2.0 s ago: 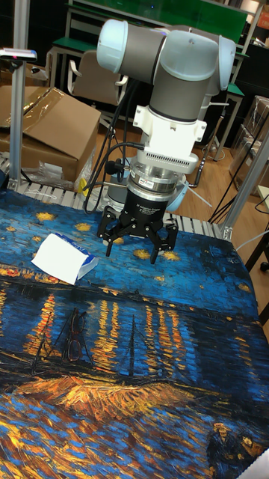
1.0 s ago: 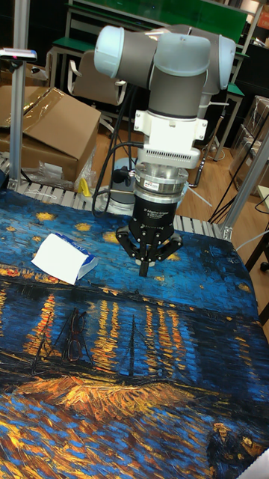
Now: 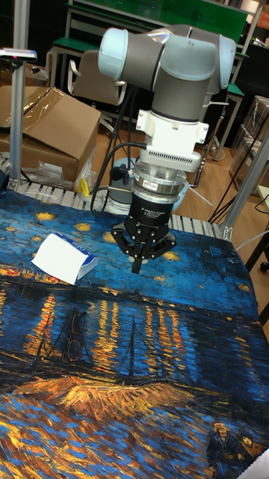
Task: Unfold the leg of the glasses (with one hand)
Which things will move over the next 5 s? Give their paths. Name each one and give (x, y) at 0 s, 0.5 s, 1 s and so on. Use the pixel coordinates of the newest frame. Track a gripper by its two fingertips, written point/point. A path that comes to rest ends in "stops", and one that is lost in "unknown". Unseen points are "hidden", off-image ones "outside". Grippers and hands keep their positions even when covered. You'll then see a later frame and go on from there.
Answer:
black two-finger gripper: (133, 272)/(137, 273) (127, 268)/(130, 269) (121, 266)/(125, 267) (117, 266)/(120, 267) (118, 267)/(121, 268) (113, 263)/(116, 264) (107, 259)/(110, 259) (102, 254)/(105, 255) (100, 251)/(104, 252) (100, 253)/(103, 253) (98, 256)/(102, 256)

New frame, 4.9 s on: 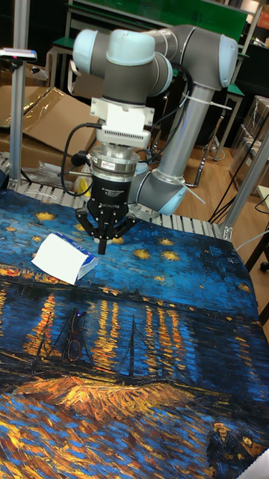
black two-finger gripper: (100, 254)/(103, 254) (92, 264)/(96, 264) (85, 283)/(89, 283) (78, 307)/(83, 308) (73, 323)/(79, 324) (73, 324)/(81, 325) (72, 327)/(82, 328) (71, 333)/(82, 334) (69, 339)/(83, 341) (69, 340)/(81, 341) (70, 340)/(79, 341)

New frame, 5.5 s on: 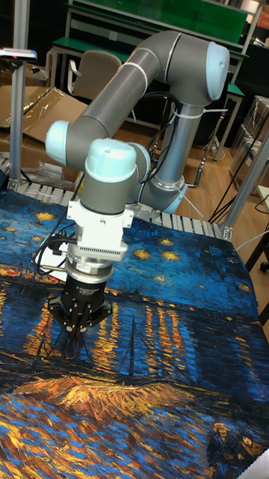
dark red-framed glasses: (74, 335) (75, 325) (76, 315) (77, 305) (79, 305) (80, 305) (85, 294) (90, 283) (94, 278) (97, 279) (97, 293)
black two-finger gripper: (71, 339)/(76, 340) (74, 327)/(79, 328) (76, 315)/(81, 316) (79, 303)/(84, 304) (81, 304)/(86, 306) (83, 306)/(88, 307) (90, 294)/(95, 295) (97, 282)/(102, 283) (103, 276)/(107, 277) (107, 277)/(111, 278) (109, 288)/(114, 290)

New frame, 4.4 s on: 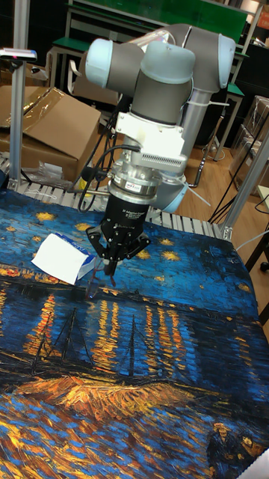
dark red-framed glasses: (97, 277) (97, 290) (98, 302) (98, 313) (99, 323) (98, 331) (98, 339) (95, 344) (93, 350) (91, 353) (89, 354)
black two-finger gripper: (106, 274)/(111, 276) (109, 286)/(113, 287) (110, 296)/(115, 297) (110, 306)/(116, 306) (111, 314)/(117, 315) (111, 321)/(117, 321) (111, 327)/(118, 327) (108, 329)/(115, 330) (105, 332)/(112, 333) (102, 334)/(109, 334) (99, 334)/(106, 334)

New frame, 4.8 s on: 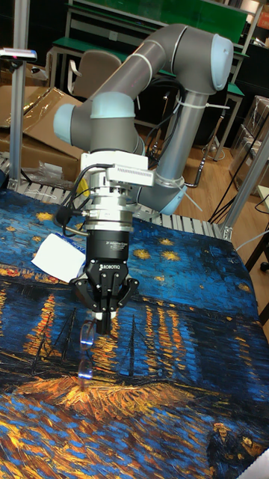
black two-finger gripper: (100, 334)/(106, 334) (97, 334)/(105, 334) (94, 333)/(104, 334) (92, 332)/(102, 332) (90, 329)/(99, 330) (89, 326)/(95, 327) (88, 327)/(93, 327) (88, 326)/(93, 327) (90, 324)/(95, 325) (92, 322)/(96, 323) (92, 328)/(96, 329)

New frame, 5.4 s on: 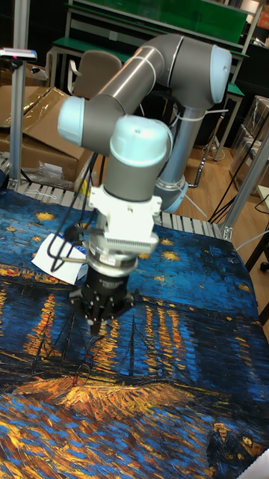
dark red-framed glasses: (90, 356) (90, 356) (90, 356) (90, 356) (90, 356) (91, 357) (93, 359) (93, 354) (93, 350) stops
black two-finger gripper: (92, 334)/(96, 335) (94, 340)/(98, 341) (95, 346)/(100, 347) (98, 346)/(102, 347) (101, 345)/(106, 346) (106, 346)/(110, 347) (107, 337)/(111, 338) (106, 327)/(109, 328) (104, 317)/(108, 318) (105, 314)/(108, 315) (106, 316)/(109, 317)

